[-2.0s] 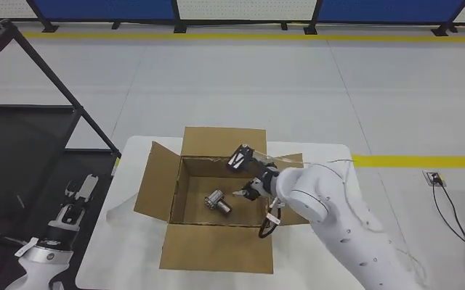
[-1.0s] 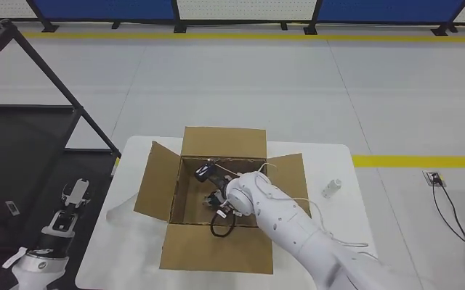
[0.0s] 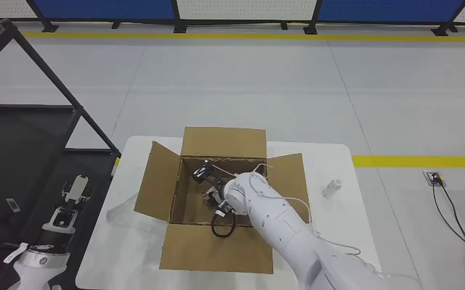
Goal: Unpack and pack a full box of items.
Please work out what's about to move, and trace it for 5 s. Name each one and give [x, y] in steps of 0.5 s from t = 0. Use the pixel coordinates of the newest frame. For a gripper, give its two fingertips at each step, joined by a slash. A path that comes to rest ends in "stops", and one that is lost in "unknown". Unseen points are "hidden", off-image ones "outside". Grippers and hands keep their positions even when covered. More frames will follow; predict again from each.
flanged metal fitting: [211, 196] [202, 182] [201, 171] [239, 176] [303, 200] [334, 211] [330, 209] [329, 208] [329, 207] [329, 207] hidden
robot's left gripper: [81, 183]/[82, 179] [90, 178]/[93, 174] [97, 174]/[101, 171] [111, 171]/[116, 170] [126, 165]/[136, 164] [128, 163]/[139, 162] [128, 163]/[139, 162] [128, 163]/[139, 162] [128, 163]/[139, 162] [112, 164]/[117, 161] [96, 178]/[94, 177]
robot's right gripper: [205, 200]/[218, 188] [197, 188]/[209, 176] [190, 176]/[202, 161] [250, 164]/[269, 150] [331, 199]/[354, 196] [326, 213]/[344, 212] [322, 208]/[339, 207] [316, 210]/[350, 208] [318, 205]/[354, 202] [291, 190]/[336, 163] [229, 190]/[258, 153]

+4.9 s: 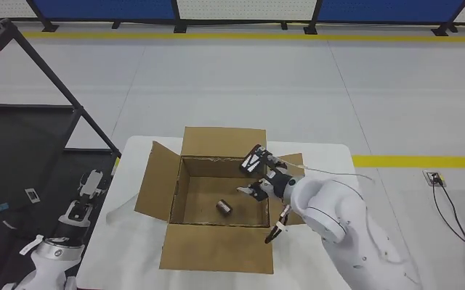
smooth metal cylinder: [224, 207] [224, 207] [224, 207] [224, 207] [224, 207] [223, 207] [213, 192] [221, 186] [258, 197] [283, 207] [304, 216]
robot's left gripper: [98, 175]/[97, 173] [96, 178]/[95, 176] [79, 176]/[72, 169] [78, 174]/[69, 165] [79, 175]/[69, 166] [75, 175]/[64, 165] [74, 175]/[64, 165] [89, 170]/[82, 161] [106, 166]/[103, 158] [121, 163]/[121, 156] [134, 160]/[138, 154]
robot's right gripper: [238, 193]/[269, 156] [227, 190]/[256, 153] [224, 213]/[244, 174] [210, 215]/[232, 182] [212, 218]/[233, 187] [218, 214]/[230, 199] [211, 202]/[215, 196] [202, 179]/[206, 172] [252, 202]/[258, 194] [311, 212]/[321, 208] [331, 236]/[340, 235]

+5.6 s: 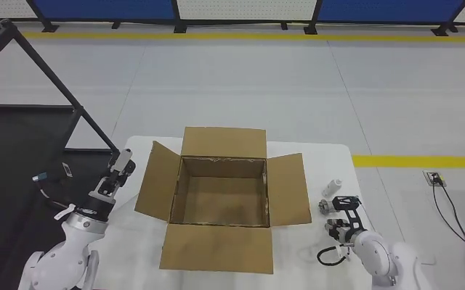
smooth metal cylinder: [331, 228] [329, 229] [328, 230] [325, 230] [322, 230] [311, 231] [296, 233] [277, 233] [274, 234] [271, 234] [269, 234]
robot's left gripper: [125, 160]/[128, 152] [124, 160]/[126, 152] [121, 161]/[122, 154] [121, 162]/[121, 155] [119, 162]/[119, 155] [116, 162]/[115, 155] [115, 163]/[113, 155] [115, 162]/[113, 153] [114, 160]/[113, 153] [115, 161]/[114, 153] [128, 157]/[131, 152]
robot's right gripper: [328, 226]/[336, 226] [322, 227]/[339, 227] [322, 227]/[340, 227] [318, 222]/[349, 222] [316, 212]/[348, 205] [310, 212]/[326, 198] [303, 212]/[318, 196] [297, 209]/[308, 195] [295, 210]/[306, 195] [292, 203]/[298, 196] [302, 244]/[323, 210]

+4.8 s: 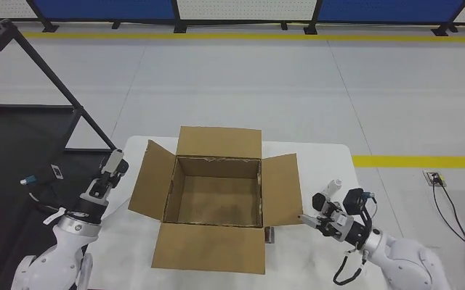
smooth metal cylinder: [269, 234] [268, 234] [267, 234] [267, 234] [267, 234] [267, 234] [267, 234] [267, 234] [266, 233] [263, 227] [262, 224]
robot's left gripper: [118, 160]/[119, 153] [135, 153]/[141, 149] [127, 156]/[134, 152] stops
robot's right gripper: [298, 220]/[315, 197] [291, 274]/[312, 232] [279, 272]/[299, 232] [278, 265]/[296, 226] [268, 256]/[286, 218] [267, 251]/[284, 214] [265, 252]/[283, 215] [265, 252]/[281, 214] [264, 249]/[279, 211] [266, 232]/[270, 222] [278, 227]/[278, 226]

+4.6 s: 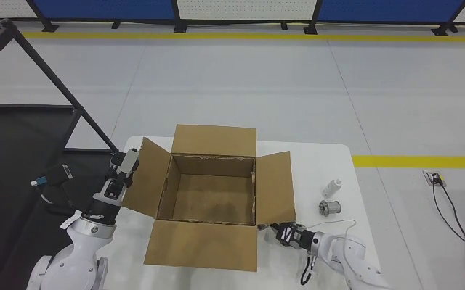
robot's left gripper: [127, 156]/[134, 152] [127, 156]/[134, 152] [127, 159]/[138, 156] [139, 161]/[150, 163] [139, 161]/[150, 163] [140, 155]/[152, 156] [142, 149]/[153, 148] [140, 147]/[150, 145] [139, 143]/[147, 140] [146, 145]/[156, 145] [146, 146]/[156, 146]
robot's right gripper: [269, 228]/[271, 225] [280, 227]/[280, 226] [269, 229]/[273, 222] [275, 237]/[288, 211] [285, 240]/[304, 202] [283, 238]/[302, 200] [283, 232]/[295, 192] [275, 234]/[286, 193] [275, 235]/[295, 199] [266, 245]/[292, 212] [260, 248]/[286, 215]

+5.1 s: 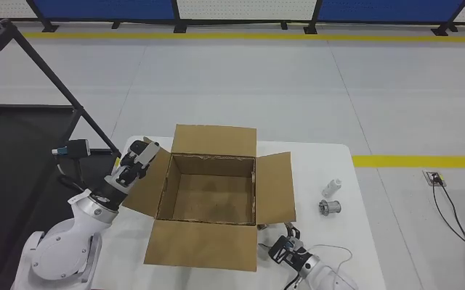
smooth metal cylinder: [262, 224] [263, 222] [264, 220] [276, 219] [292, 216] [313, 212] [313, 213] [307, 215] stops
robot's left gripper: [146, 146]/[156, 146] [146, 146]/[156, 146] [146, 146]/[156, 146] [146, 146]/[156, 146] [146, 146]/[156, 146] [146, 151]/[155, 155] [144, 173]/[149, 188] stops
robot's right gripper: [258, 248]/[283, 215] [250, 242]/[276, 212] [256, 227]/[267, 215] [269, 223]/[278, 214] [282, 221]/[293, 212] [314, 215]/[330, 208] [294, 223]/[312, 211] stops

